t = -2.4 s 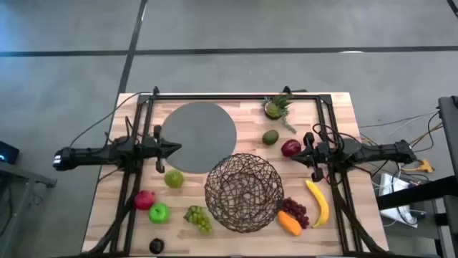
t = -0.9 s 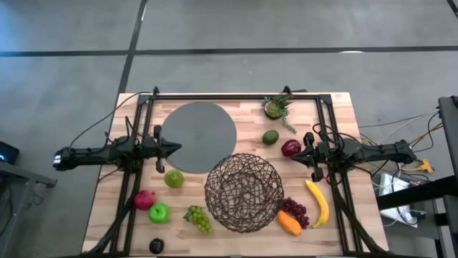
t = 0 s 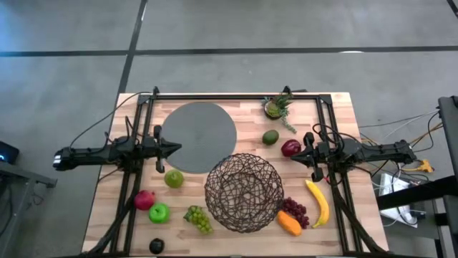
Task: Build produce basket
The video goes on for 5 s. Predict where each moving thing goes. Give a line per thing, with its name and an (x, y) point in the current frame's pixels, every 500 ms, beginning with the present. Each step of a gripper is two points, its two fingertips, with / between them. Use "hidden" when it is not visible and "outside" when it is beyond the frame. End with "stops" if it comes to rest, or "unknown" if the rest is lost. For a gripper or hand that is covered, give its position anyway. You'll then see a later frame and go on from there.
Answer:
black wire basket: (244, 193) (244, 193) (244, 193) (244, 193) (244, 193) (229, 173) (213, 153) (198, 133) stops
robot's left gripper: (183, 148)/(183, 148) (165, 127)/(165, 127) (189, 128)/(189, 128) (222, 146)/(224, 150) (227, 155)/(232, 162) (225, 153)/(225, 154) (194, 118)/(194, 118) (178, 109)/(179, 109) (177, 104)/(179, 105) (178, 109)/(182, 113) (173, 169)/(174, 175)
robot's right gripper: (291, 159)/(291, 159) (291, 158)/(291, 158) (290, 149)/(290, 149) (290, 149)/(290, 149) (290, 149)/(290, 149) (290, 149)/(290, 149) (290, 146)/(290, 146) (290, 145)/(290, 145) (291, 145)/(291, 145) (291, 145)/(291, 145) (291, 141)/(291, 141)

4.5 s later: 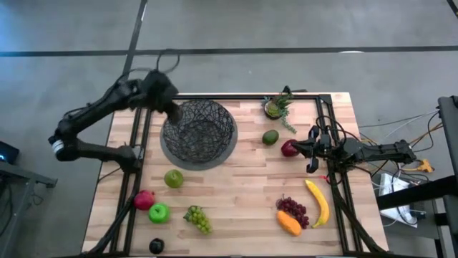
olive green pear: (174, 178) (174, 178) (174, 178) (174, 178) (175, 181) (197, 164) (202, 126) (199, 125) stops
robot's left gripper: (178, 109)/(182, 113) (173, 169)/(174, 175) (169, 172)/(172, 180) (174, 173)/(176, 179) (173, 179)/(173, 179) (190, 168)/(190, 168) (200, 126)/(200, 126) (204, 121)/(204, 121) (201, 110)/(205, 113) (195, 115)/(198, 120) (166, 175)/(170, 178)

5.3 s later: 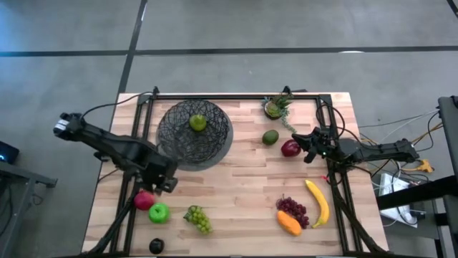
bright green apple: (159, 213) (159, 213) (159, 213) (159, 213) (172, 203) (189, 191) (201, 171) (196, 133) (191, 134) (185, 136) (183, 136)
robot's left gripper: (153, 194)/(159, 196) (154, 207)/(160, 208) (154, 208)/(160, 211) (153, 210)/(159, 213) (154, 210)/(156, 211) (161, 211)/(162, 211) (203, 163)/(203, 163) (194, 128)/(195, 128) (195, 129)/(195, 129) (188, 123)/(193, 125) (190, 117)/(194, 120)

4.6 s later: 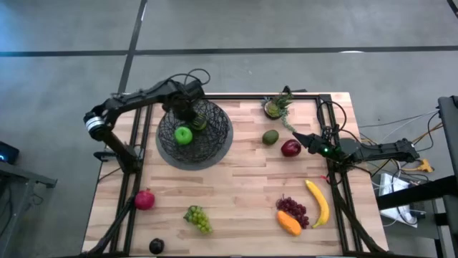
green grape bunch: (199, 219) (199, 219) (199, 219) (199, 219) (199, 219) (199, 219) (200, 219) (202, 184) (204, 149) (201, 134) (196, 133)
robot's left gripper: (188, 121)/(192, 123) (193, 123)/(196, 126) (193, 189)/(197, 193) (181, 212)/(187, 212) (187, 212)/(194, 212) (188, 214)/(192, 214) (193, 212)/(194, 212) (210, 184)/(210, 184) (213, 137)/(213, 137) (194, 126)/(194, 126) (185, 124)/(185, 124)

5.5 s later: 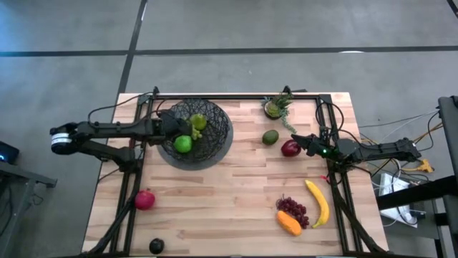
red grape bunch: (294, 212) (294, 212) (294, 212) (294, 212) (294, 212) (290, 209) (271, 193) (228, 164) (199, 136) (202, 128) (210, 125)
robot's left gripper: (177, 122)/(179, 122) (177, 110)/(184, 112) (201, 120)/(206, 124) (217, 147)/(222, 151) (215, 156)/(220, 160) (214, 159)/(218, 165) (202, 148)/(204, 155) (184, 125)/(187, 131) (182, 123)/(184, 130) (180, 126)/(182, 132) (182, 127)/(185, 134)
robot's right gripper: (291, 137)/(291, 137) (291, 137)/(291, 137) (292, 144)/(292, 144) (284, 174)/(284, 174) (285, 196)/(288, 193) (279, 203)/(281, 201) (265, 191)/(265, 191) (219, 151)/(219, 151) (187, 120)/(187, 120) (201, 119)/(201, 119) (206, 116)/(206, 116)

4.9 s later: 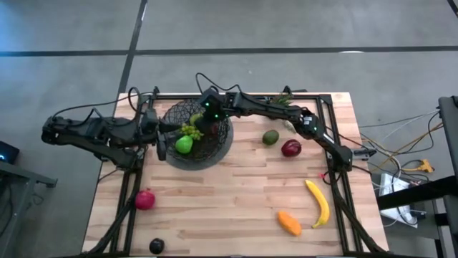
dark green avocado: (270, 137) (270, 137) (270, 137) (270, 137) (271, 137) (272, 137) (274, 138) (260, 131) (239, 125) (214, 130) (200, 133)
robot's left gripper: (181, 127)/(184, 133) (183, 128)/(186, 134) (184, 128)/(187, 135) (185, 129)/(188, 135) (189, 131)/(192, 137) (191, 134)/(194, 140) (191, 134)/(194, 140) (191, 134)/(194, 140) (191, 131)/(193, 138) (182, 124)/(184, 131) (182, 124)/(184, 130)
robot's right gripper: (205, 115)/(205, 115) (208, 116)/(208, 116) (208, 112)/(212, 108) (240, 108)/(243, 102) (269, 124)/(273, 116) (270, 142)/(269, 127) (269, 146)/(265, 133) (267, 143)/(265, 133) (229, 126)/(234, 116) (201, 126)/(207, 118) (197, 138)/(204, 131)

